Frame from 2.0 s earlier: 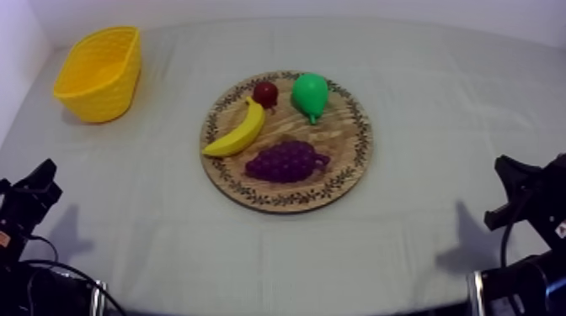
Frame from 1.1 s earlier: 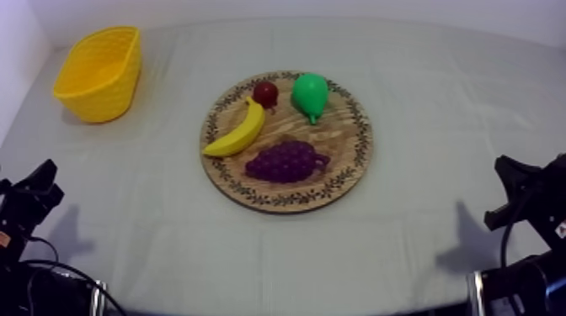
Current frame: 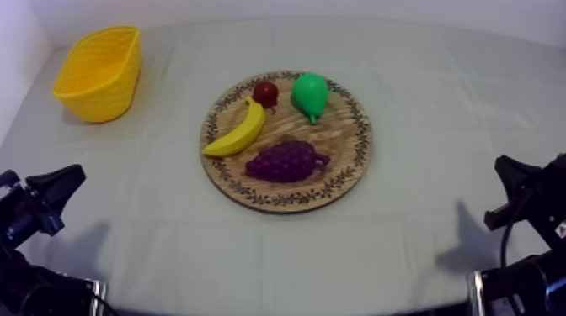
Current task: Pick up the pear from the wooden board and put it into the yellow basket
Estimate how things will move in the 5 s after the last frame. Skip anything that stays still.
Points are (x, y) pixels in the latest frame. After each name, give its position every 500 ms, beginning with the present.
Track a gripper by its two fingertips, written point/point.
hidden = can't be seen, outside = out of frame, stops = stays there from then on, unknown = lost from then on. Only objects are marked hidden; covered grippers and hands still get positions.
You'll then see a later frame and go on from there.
robot's left gripper: (83, 171)/(83, 171) (83, 148)/(83, 148) (112, 124)/(112, 124) (179, 93)/(179, 93) (260, 72)/(260, 72) (307, 61)/(307, 61) (296, 59)/(325, 57) (277, 70)/(338, 68) (281, 83)/(338, 80) (281, 95)/(333, 92) (289, 100)/(329, 99)

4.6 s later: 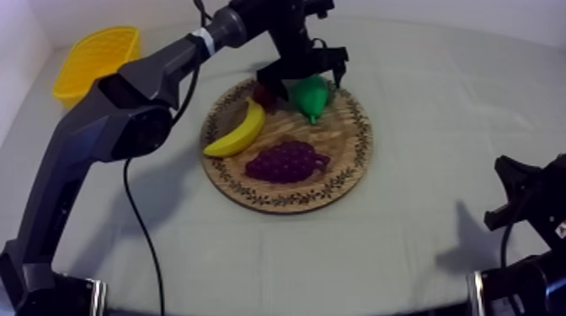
green pear: (310, 96) (312, 86) (314, 75) (305, 61) (249, 35) (155, 23) (87, 33) (86, 53) (111, 68) (113, 71) (118, 72)
robot's left gripper: (282, 97)/(333, 94) (292, 99)/(328, 99) (293, 91)/(330, 91) (280, 58)/(325, 58) (222, 40)/(265, 36) (131, 33)/(167, 23) (58, 49)/(90, 35) (62, 61)/(93, 47) (80, 70)/(112, 57) (72, 64)/(108, 48) (71, 53)/(92, 44)

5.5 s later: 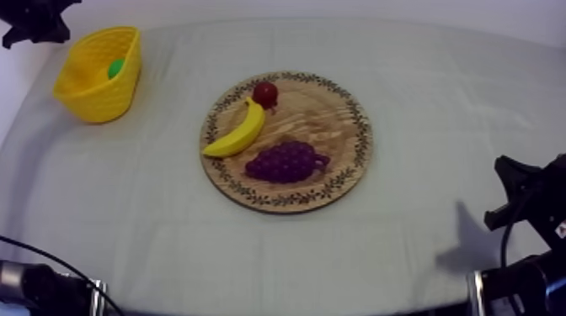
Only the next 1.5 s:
robot's left gripper: (63, 43)/(65, 42) (44, 54)/(44, 54) (43, 100)/(43, 100) (57, 163)/(57, 163)

